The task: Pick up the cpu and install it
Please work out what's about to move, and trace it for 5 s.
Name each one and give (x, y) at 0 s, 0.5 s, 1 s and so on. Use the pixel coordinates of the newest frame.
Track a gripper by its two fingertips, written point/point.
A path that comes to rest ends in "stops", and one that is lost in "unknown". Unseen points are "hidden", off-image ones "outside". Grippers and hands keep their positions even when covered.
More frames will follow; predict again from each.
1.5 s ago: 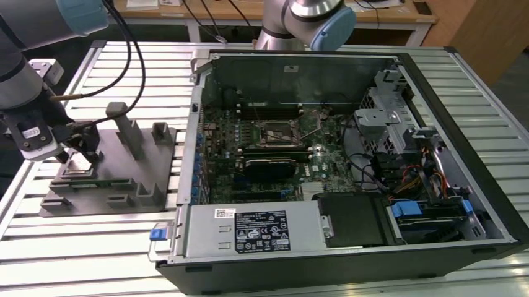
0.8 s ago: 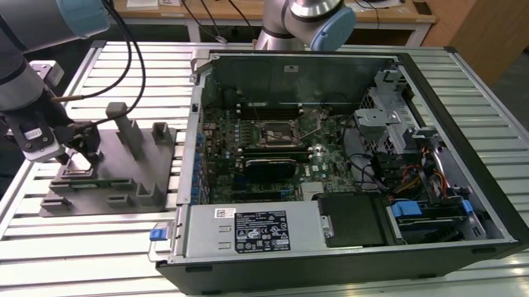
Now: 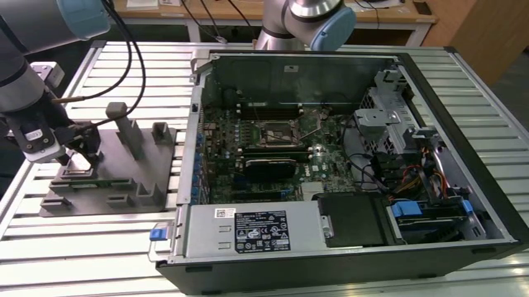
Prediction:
silver square CPU: (79, 163) (79, 163) (79, 163) (79, 163) (79, 163) (79, 163) (79, 162) (77, 159) (75, 157) (74, 155) (70, 151)

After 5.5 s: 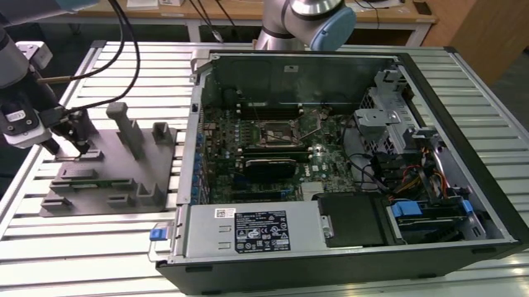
silver square CPU: (67, 148) (64, 145) (62, 141) (59, 139) (56, 135) (52, 131) (48, 126) (43, 120) (37, 113) (30, 107) (24, 100)
gripper: (92, 155)/(68, 156) (90, 152)/(66, 153) (88, 149)/(63, 150) (86, 147)/(61, 148) (83, 143)/(58, 144) (80, 139)/(54, 140) (76, 134)/(50, 135) (72, 129)/(46, 130) (68, 124)/(41, 125) (63, 116)/(35, 117) (58, 109)/(29, 110)

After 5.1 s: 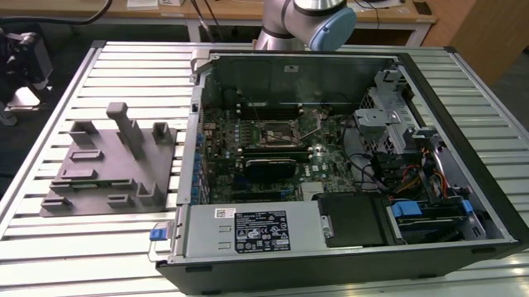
silver square CPU: (23, 98) (19, 92) (14, 86) (10, 80) (12, 79) (17, 79) (26, 79) (35, 79) (45, 79) (54, 79) (61, 79)
gripper: (57, 108)/(28, 109) (51, 100)/(21, 101) (46, 93)/(16, 94) (44, 90)/(13, 91) (45, 90)/(14, 91) (53, 90)/(21, 91) (61, 90)/(30, 91) (69, 90)/(38, 91) (78, 90)/(47, 91) (86, 90)/(55, 91) (93, 90)/(62, 91)

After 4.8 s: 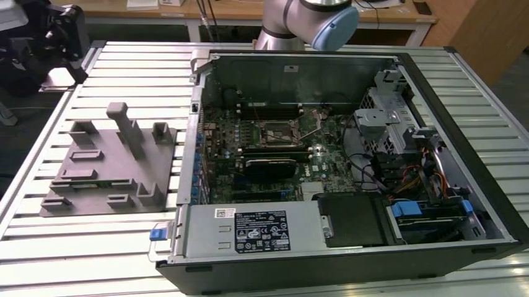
silver square CPU: (58, 79) (66, 79) (74, 79) (82, 79) (89, 78) (100, 78) (113, 78) (125, 78) (137, 78) (148, 78) (159, 79)
gripper: (90, 90)/(59, 91) (97, 90)/(67, 91) (104, 90)/(74, 90) (111, 89)/(81, 90) (118, 89)/(87, 90) (125, 89)/(95, 90) (139, 89)/(109, 90) (151, 89)/(122, 90) (163, 89)/(133, 90) (172, 89)/(143, 90) (183, 89)/(154, 89)

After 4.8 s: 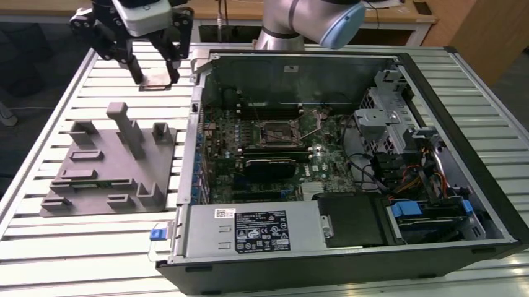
silver square CPU: (155, 78) (165, 79) (175, 80) (185, 80) (195, 81) (203, 84) (212, 89) (220, 93) (230, 96) (241, 99) (251, 101)
gripper: (178, 89)/(149, 90) (190, 89)/(160, 89) (199, 89)/(170, 89) (208, 89)/(179, 90) (214, 90)/(186, 91) (222, 94)/(194, 95) (229, 98)/(202, 99) (237, 102)/(210, 103) (246, 105)/(220, 105) (256, 107)/(230, 107) (266, 109)/(240, 109)

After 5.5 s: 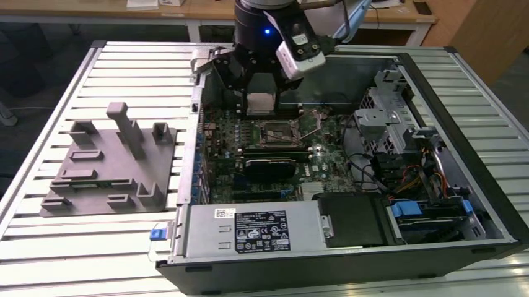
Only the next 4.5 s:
silver square CPU: (260, 103) (264, 105) (269, 106) (273, 109) (276, 110) (279, 111) stops
gripper: (274, 111)/(249, 111) (278, 113)/(253, 113) (281, 114)/(257, 114) (284, 116)/(261, 116) (287, 117)/(264, 118) (290, 119)/(267, 119) stops

